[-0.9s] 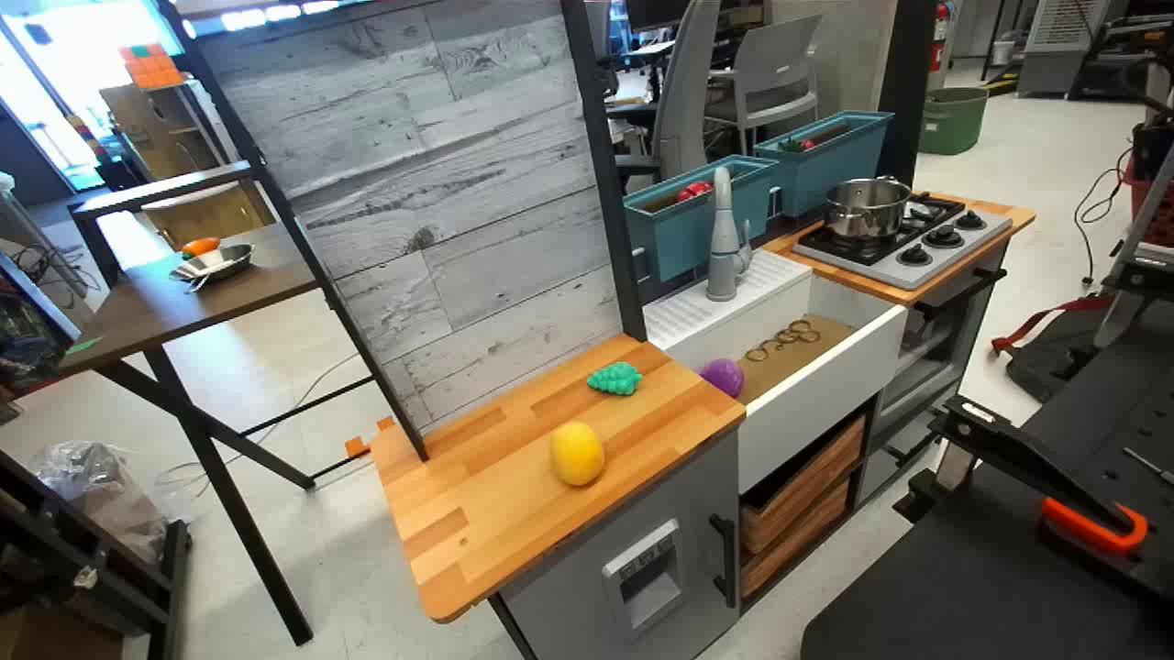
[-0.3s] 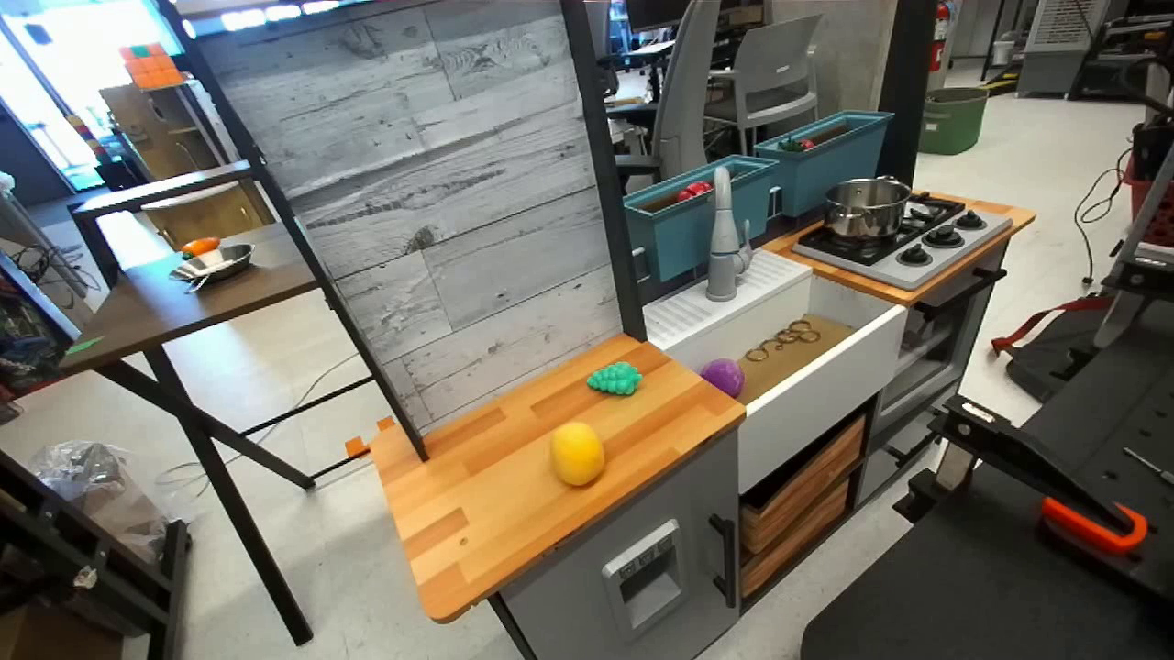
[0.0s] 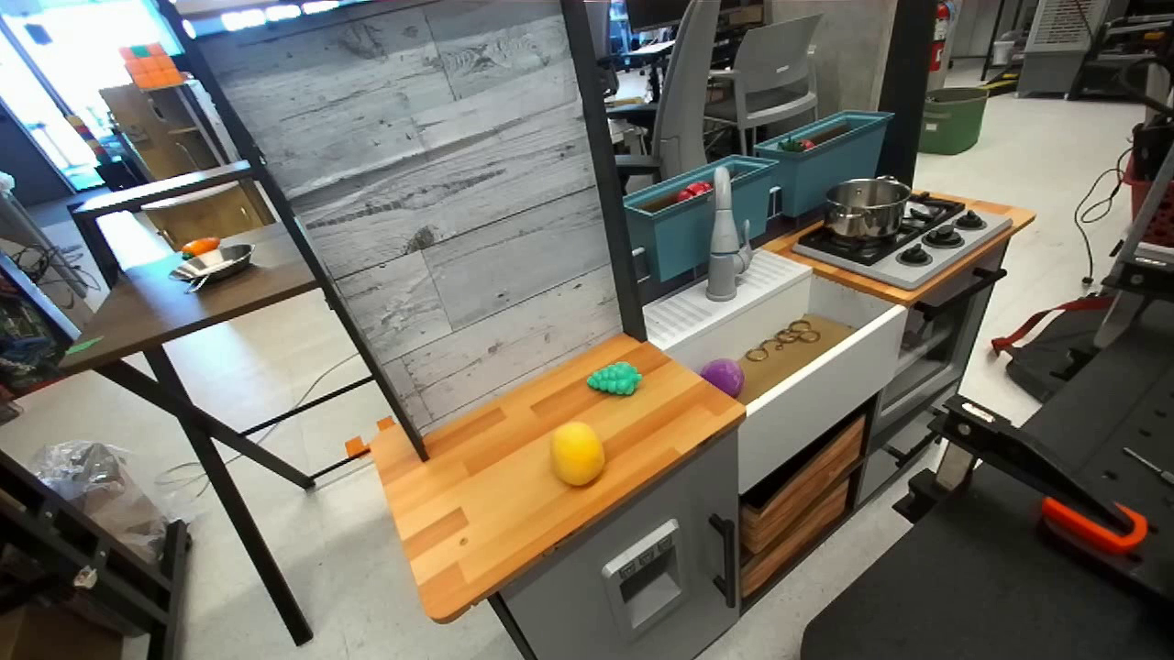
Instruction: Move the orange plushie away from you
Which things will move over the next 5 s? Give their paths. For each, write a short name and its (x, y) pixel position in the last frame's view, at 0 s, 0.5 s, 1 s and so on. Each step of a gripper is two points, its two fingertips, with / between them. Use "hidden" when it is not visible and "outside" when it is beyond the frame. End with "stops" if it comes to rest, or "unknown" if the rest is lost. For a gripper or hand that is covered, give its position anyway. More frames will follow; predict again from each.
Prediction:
orange plushie: (578, 453) (578, 453) (578, 453) (578, 453) (578, 453) (578, 453) (565, 445) (544, 431) (523, 418) (511, 412) (514, 411)
gripper: outside outside (906, 126)/(797, 188) (765, 296)/(674, 348) (652, 392)/(573, 435) (613, 440)/(541, 477) (598, 457)/(562, 478) (560, 435)/(542, 443) (546, 435)/(527, 443) (525, 424)/(507, 430) (549, 410)/(502, 428)

